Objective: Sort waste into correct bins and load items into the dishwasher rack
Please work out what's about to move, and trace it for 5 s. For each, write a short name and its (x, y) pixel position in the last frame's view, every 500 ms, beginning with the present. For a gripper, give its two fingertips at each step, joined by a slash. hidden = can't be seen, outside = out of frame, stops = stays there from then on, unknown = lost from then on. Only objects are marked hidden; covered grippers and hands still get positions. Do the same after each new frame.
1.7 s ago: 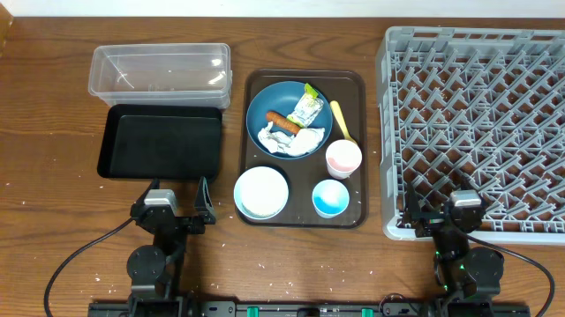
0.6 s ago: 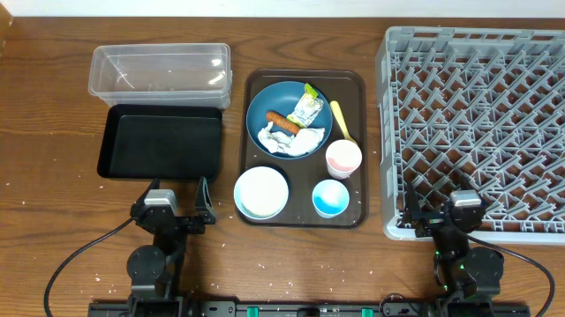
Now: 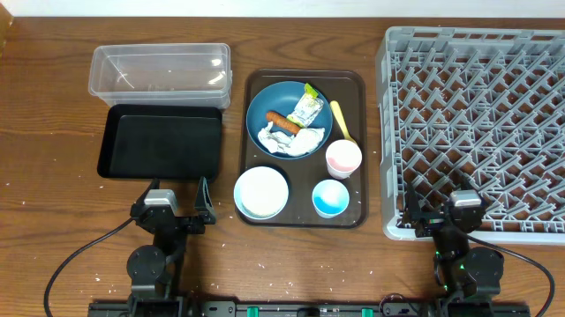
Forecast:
light blue cup: (330, 199) (330, 199) (330, 199) (330, 199) (330, 199) (330, 199) (330, 199) (330, 199) (326, 192) (306, 157) (294, 121)
robot's left gripper: (158, 181)/(201, 178) (158, 180)/(202, 178) (156, 161)/(204, 163) (187, 97)/(234, 99) (229, 96)/(273, 104) (262, 146)/(303, 152) (277, 176)/(316, 183) (295, 188)/(324, 193) (311, 194)/(315, 194) (297, 177)/(298, 177) (269, 115)/(270, 114)
robot's right gripper: (409, 182)/(458, 178) (406, 182)/(454, 175) (412, 171)/(465, 159) (407, 118)/(462, 95) (407, 82)/(451, 67) (403, 90)/(445, 78) (402, 96)/(443, 85) (401, 101)/(442, 92) (401, 101)/(442, 92) (399, 100)/(438, 92) (346, 91)/(368, 66)

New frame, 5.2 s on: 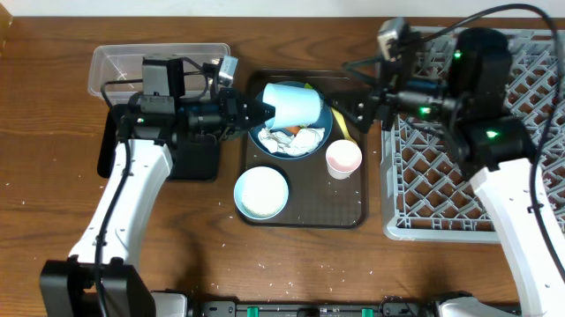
light blue cup: (292, 106) (294, 111) (284, 105) (283, 97) (301, 81) (320, 65) (373, 52) (430, 78) (472, 124) (479, 162) (469, 178)
robot's left gripper: (276, 110)/(276, 110) (279, 113)/(279, 113) (266, 107)/(266, 106) (265, 103)/(265, 103) (264, 103)/(264, 103) (264, 105)/(265, 101) (264, 104)/(265, 101) (255, 108)/(260, 103) (223, 134)/(232, 128) stops
robot's right gripper: (324, 97)/(341, 70) (305, 101)/(314, 79) (303, 116)/(305, 91) (286, 119)/(293, 95) (283, 116)/(288, 95) (307, 91)/(314, 75) (385, 62)/(395, 60) (446, 72)/(468, 80) (469, 135)/(498, 144) (474, 155)/(502, 165) (458, 167)/(487, 179)

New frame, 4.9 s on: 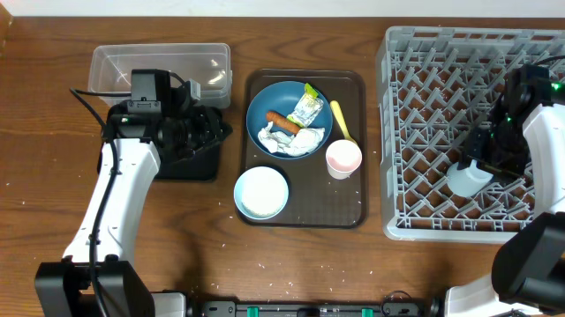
pink cup: (343, 158) (343, 158) (343, 158) (344, 158) (344, 158) (346, 159) (348, 161) (349, 162) (350, 163) (350, 163) (341, 142)
robot's left gripper: (220, 134)/(229, 129) (233, 135)/(242, 132) (291, 145)/(303, 147) (310, 150)/(321, 153) (317, 139)/(332, 143) (328, 149)/(340, 154) (327, 152)/(338, 157) (329, 147)/(341, 152) (326, 149)/(341, 155) (327, 150)/(342, 156) (333, 152)/(334, 152)
robot's right gripper: (462, 168)/(488, 178) (453, 154)/(497, 173) (458, 105)/(504, 124) (452, 105)/(497, 123) stops

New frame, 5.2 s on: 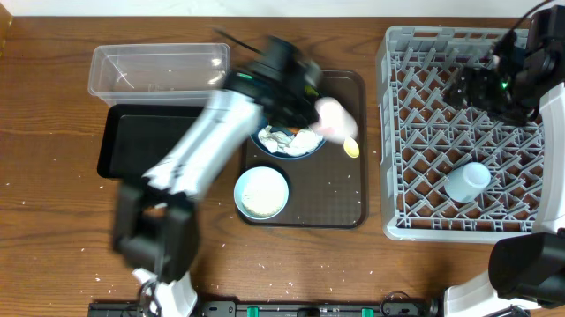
pink cup: (332, 121) (312, 84) (314, 74) (315, 67) (335, 56) (389, 61) (442, 104) (495, 146) (527, 176) (529, 187) (527, 185)
robot's left gripper: (315, 117)/(316, 117) (296, 87)/(297, 86) (302, 76)/(303, 76) (303, 70)/(303, 69) (303, 71)/(304, 68) (299, 70)/(302, 67) (262, 104)/(271, 102) (255, 109)/(271, 108) stops
robot's right gripper: (442, 96)/(484, 110) (358, 64)/(374, 49) (322, 78)/(330, 55) (315, 83)/(320, 64) (326, 73)/(331, 58) (400, 71)/(419, 74) (470, 115)/(504, 126) (527, 142)/(557, 162) (527, 162)/(556, 183) (525, 175)/(550, 195) (518, 179)/(541, 198)

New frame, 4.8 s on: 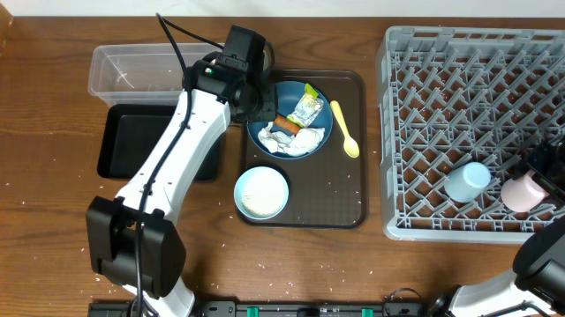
pink cup: (525, 191) (529, 175) (526, 175) (517, 181) (513, 185) stops
robot's left gripper: (254, 109)/(270, 108) (254, 109)/(270, 108) (254, 111)/(269, 110) (253, 113)/(269, 112) (253, 113)/(269, 112) (254, 114)/(276, 115) (250, 145)/(274, 146) (269, 172)/(294, 174) (270, 190)/(294, 195) (272, 199)/(289, 203) (276, 202)/(286, 205)
robot's right gripper: (519, 179)/(543, 198) (525, 166)/(548, 186) (527, 156)/(549, 176) (516, 169)/(539, 190) (514, 151)/(551, 185) (488, 81)/(527, 103) (394, 76)/(436, 81) (392, 77)/(435, 81) (393, 79)/(436, 83) stops

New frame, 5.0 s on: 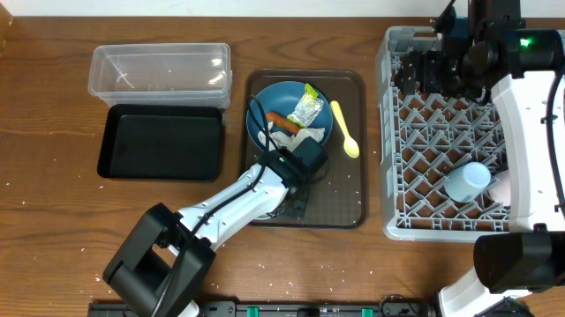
light blue bowl: (261, 193) (255, 200) (208, 158) (165, 125) (149, 124) (149, 124) (148, 123) (151, 124) (175, 120) (220, 138) (270, 172)
white rice: hidden (256, 203) (207, 163) (162, 135) (141, 150) (144, 151) (146, 153) stops
robot's left gripper: (276, 202)/(286, 205) (279, 205)/(280, 205) (247, 149)/(248, 149) (169, 110)/(169, 110) (150, 110)/(150, 109) (135, 107)/(135, 106) (138, 110)/(137, 109) (140, 111)/(140, 110) (159, 104)/(159, 103) (234, 135)/(235, 135) (299, 177)/(300, 177)

